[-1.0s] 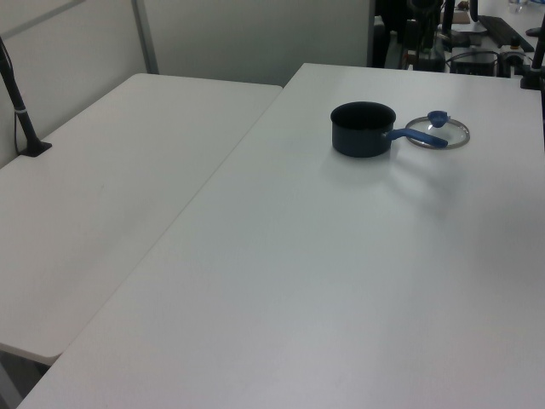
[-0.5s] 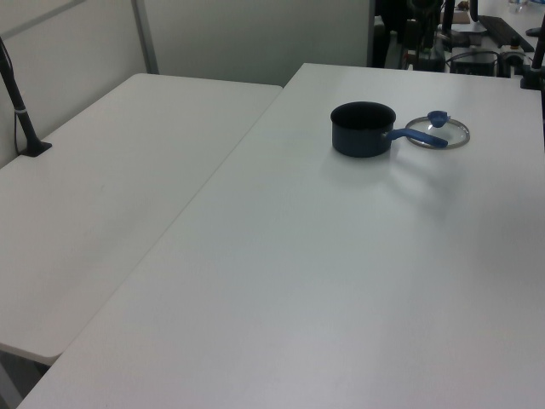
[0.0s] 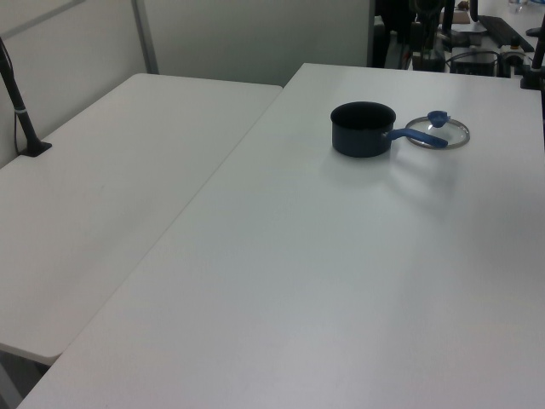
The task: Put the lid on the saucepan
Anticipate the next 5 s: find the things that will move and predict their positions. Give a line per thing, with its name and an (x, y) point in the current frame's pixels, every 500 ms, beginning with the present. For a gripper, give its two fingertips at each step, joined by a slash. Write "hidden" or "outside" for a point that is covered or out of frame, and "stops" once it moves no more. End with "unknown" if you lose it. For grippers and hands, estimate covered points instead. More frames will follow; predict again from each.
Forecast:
glass lid with blue knob: (438, 131) (438, 131) (438, 131) (438, 131) (438, 131) (437, 130) (423, 91) (387, 91) (362, 108) (366, 112) (366, 112)
robot gripper: (416, 71)/(414, 59) (409, 95)/(410, 79) (435, 119)/(431, 101) (440, 124)/(435, 109) (445, 122)/(440, 115) (445, 120)/(440, 113) (429, 84)/(424, 77) (394, 84)/(391, 77) (367, 99)/(365, 93) stops

